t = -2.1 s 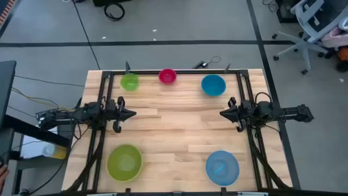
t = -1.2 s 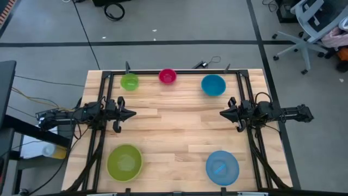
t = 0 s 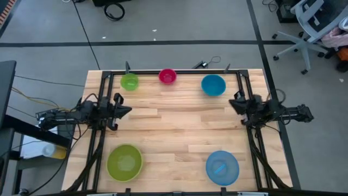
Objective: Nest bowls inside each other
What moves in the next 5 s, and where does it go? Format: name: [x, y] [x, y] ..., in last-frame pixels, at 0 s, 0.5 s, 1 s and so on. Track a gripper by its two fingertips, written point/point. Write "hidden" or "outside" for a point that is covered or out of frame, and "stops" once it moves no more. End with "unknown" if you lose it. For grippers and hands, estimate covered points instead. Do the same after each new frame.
translucent light blue bowl: [222, 168] [222, 168] [222, 168] [222, 168] [222, 168] [222, 168] [223, 168] [216, 162] [187, 137] [174, 127] [161, 134]
robot's left gripper: [131, 109]/[131, 109] [131, 98]/[131, 98] [136, 93]/[138, 94] [142, 87]/[144, 89] [146, 94]/[148, 97] [144, 98]/[146, 100] [143, 97]/[145, 99] [150, 107]/[152, 110] [163, 117]/[164, 120] [163, 113]/[166, 120] [160, 119]/[160, 119]
robot's right gripper: [230, 101]/[230, 100] [235, 87]/[235, 87] [217, 90]/[217, 90] [208, 91]/[209, 91] [209, 123]/[212, 120] [223, 147]/[224, 143] [228, 155]/[230, 150] [221, 152]/[221, 152] [196, 122]/[196, 122] [185, 116]/[185, 116] [177, 119]/[181, 114]

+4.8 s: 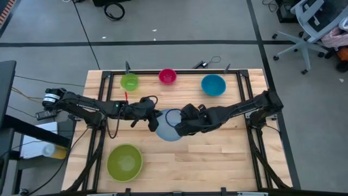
translucent light blue bowl: [171, 125] [148, 146] [125, 162] stops
medium blue bowl: [213, 85] [213, 85] [213, 85] [213, 85] [213, 85] [195, 109] [178, 132] [172, 141] [170, 147] [150, 131] [135, 113]
robot's left gripper: [162, 114]/[162, 115] [141, 141]/[141, 141] [124, 146]/[124, 147] [124, 141]/[126, 148] [126, 135]/[129, 141] [126, 130]/[129, 135] [155, 124]/[153, 132] [163, 138]/[160, 144] [156, 138]/[156, 138] [139, 136]/[139, 136] [135, 136]/[135, 136]
robot's right gripper: [182, 118]/[184, 116] [191, 104]/[197, 99] [197, 99]/[204, 94] [200, 90]/[205, 86] [200, 92]/[202, 89] [194, 97]/[194, 97] [184, 144]/[184, 143] [181, 153]/[181, 152] [175, 155]/[174, 151] [163, 127]/[163, 121] [175, 117]/[179, 114]

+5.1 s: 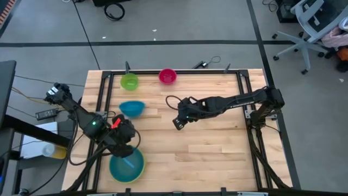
medium blue bowl: [132, 109] [132, 107] [133, 107] [135, 106] [140, 103] [145, 101] [149, 101] [152, 100] [155, 100] stops
robot's left gripper: [135, 135]/[135, 136] [134, 125]/[137, 131] [130, 120]/[134, 126] [125, 120]/[129, 125] [122, 121]/[126, 127] [121, 119]/[125, 125] [124, 107]/[129, 112] [135, 99]/[140, 104] [144, 94]/[149, 99] [147, 92]/[152, 95] [148, 92]/[153, 95]
robot's right gripper: [177, 119]/[181, 117] [173, 123]/[177, 120] [159, 124]/[162, 121] [143, 120]/[143, 115] [141, 120]/[140, 112] [146, 113]/[146, 113] [153, 112]/[152, 112] [154, 112]/[154, 111] [155, 113]/[155, 112] stops

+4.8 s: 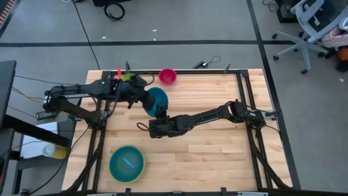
medium blue bowl: [156, 102] [158, 102] [157, 99] [154, 98] [146, 106] [129, 136] [125, 161] [126, 165] stops
robot's left gripper: [148, 92]/[153, 95] [150, 92]/[154, 94] [149, 85]/[152, 88] [148, 88]/[151, 90] [138, 90]/[138, 90] [133, 121]/[133, 121] [125, 153]/[125, 154] [123, 142]/[124, 148] [128, 119]/[132, 123] [131, 109]/[136, 113] [131, 106]/[136, 110]
robot's right gripper: [156, 113]/[156, 113] [158, 113]/[158, 112] [158, 110]/[158, 110] [156, 107]/[156, 106] [149, 115]/[150, 111] [155, 97]/[156, 94] [155, 100]/[157, 98] [163, 84]/[168, 80] [178, 71]/[183, 71] [175, 75]/[180, 75] [170, 78]/[175, 78]

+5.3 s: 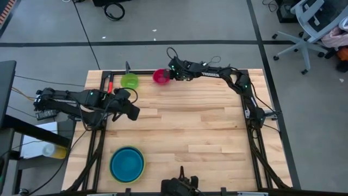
small green bowl: [129, 82] [129, 82] [129, 82] [129, 82] [128, 83] [128, 83] [126, 83] [126, 83] [128, 95] [125, 133] [126, 159]
small pink bowl: [162, 77] [163, 79] [165, 81] [167, 84] [169, 89] [171, 94] stops
robot's left gripper: [131, 105]/[136, 108] [133, 105]/[137, 108] [132, 105]/[137, 108] [129, 96]/[134, 99] [133, 85]/[136, 89] [133, 88]/[136, 91] [134, 84]/[137, 87] [133, 88]/[133, 89] [135, 99]/[135, 99] [118, 146]/[118, 146] [116, 169]/[116, 169]
robot's right gripper: [169, 76]/[173, 77] [167, 80]/[171, 80] [170, 77]/[171, 77] [175, 85]/[175, 84] [169, 85]/[175, 81] [178, 74]/[183, 69] [180, 73]/[185, 69] [180, 73]/[186, 69] [180, 76]/[186, 72] [177, 79]/[183, 75] [176, 80]/[183, 77]

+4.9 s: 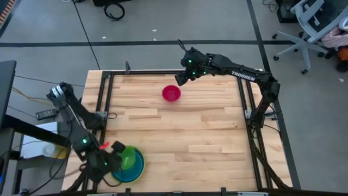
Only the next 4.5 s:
small green bowl: [126, 157] [127, 163] stops
small pink bowl: [171, 94] [171, 94] [170, 95] [169, 97] hidden [189, 96] [186, 91] [184, 91] [180, 95] [166, 95]
robot's left gripper: [117, 168]/[117, 168] [119, 169]/[116, 175] [123, 140]/[123, 148] [123, 123]/[126, 129] [125, 107]/[130, 111] [134, 103]/[138, 108] [135, 105]/[140, 110] [135, 105]/[140, 110] [135, 103]/[139, 107] [136, 93]/[141, 98]
robot's right gripper: [176, 80]/[183, 76] [176, 82]/[183, 78] [174, 94]/[181, 92] [176, 97]/[178, 97] [161, 94]/[161, 94] [169, 97]/[171, 96] [187, 92]/[194, 89] [187, 88]/[195, 87] [189, 97]/[191, 96] [175, 94]/[175, 94]

